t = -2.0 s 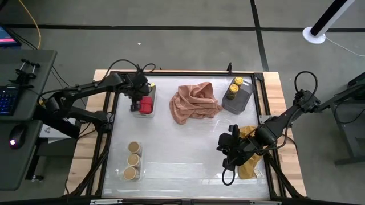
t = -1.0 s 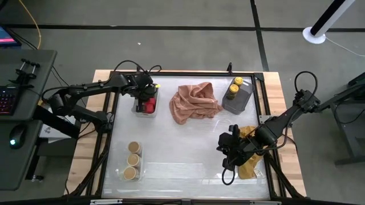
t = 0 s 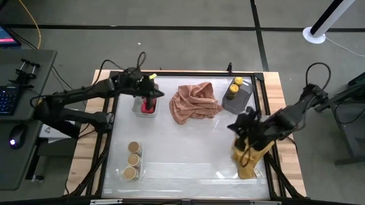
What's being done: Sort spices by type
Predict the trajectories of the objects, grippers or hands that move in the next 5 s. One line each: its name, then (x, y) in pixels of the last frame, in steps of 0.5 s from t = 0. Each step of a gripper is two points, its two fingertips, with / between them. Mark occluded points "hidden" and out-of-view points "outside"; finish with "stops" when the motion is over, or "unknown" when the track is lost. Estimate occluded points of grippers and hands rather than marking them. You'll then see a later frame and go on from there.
robot's left gripper: (163, 95)/(163, 95) (171, 116)/(171, 116) (149, 109)/(149, 109) (145, 112)/(145, 112) stops
robot's right gripper: (227, 128)/(227, 128) (230, 125)/(230, 125) (228, 127)/(228, 127) (229, 131)/(229, 131) (235, 136)/(235, 136) (232, 120)/(232, 120) (230, 117)/(230, 117) (227, 120)/(227, 120) (224, 121)/(224, 121) (224, 121)/(224, 121) (227, 118)/(227, 118)

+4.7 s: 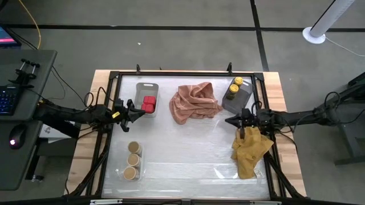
robot's left gripper: (146, 112)/(146, 112) (146, 112)/(146, 112) (144, 112)/(144, 112) (140, 108)/(140, 108) stops
robot's right gripper: (225, 121)/(225, 121) (230, 115)/(230, 115) stops

